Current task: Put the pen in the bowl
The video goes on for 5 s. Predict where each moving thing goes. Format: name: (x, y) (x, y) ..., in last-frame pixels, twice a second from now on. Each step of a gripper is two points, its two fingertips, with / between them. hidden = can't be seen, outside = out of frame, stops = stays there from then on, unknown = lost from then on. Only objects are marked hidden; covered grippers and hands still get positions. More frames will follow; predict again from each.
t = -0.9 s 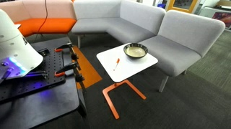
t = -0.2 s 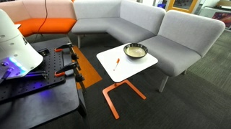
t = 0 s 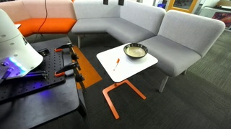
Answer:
orange and white pen: (117, 64) (117, 64) (117, 64) (117, 64) (117, 64) (117, 64) (118, 65) (119, 63) (122, 55) (127, 48) (131, 48)
gripper: (121, 6)/(107, 5) (116, 31)/(102, 29) (115, 33)/(101, 30) (114, 47)/(102, 44) (122, 57)/(110, 55) (122, 63)/(112, 60) (121, 64)/(117, 63) (120, 63)/(119, 63) (122, 55)/(121, 55) (128, 47)/(126, 47) (132, 47)/(130, 47)

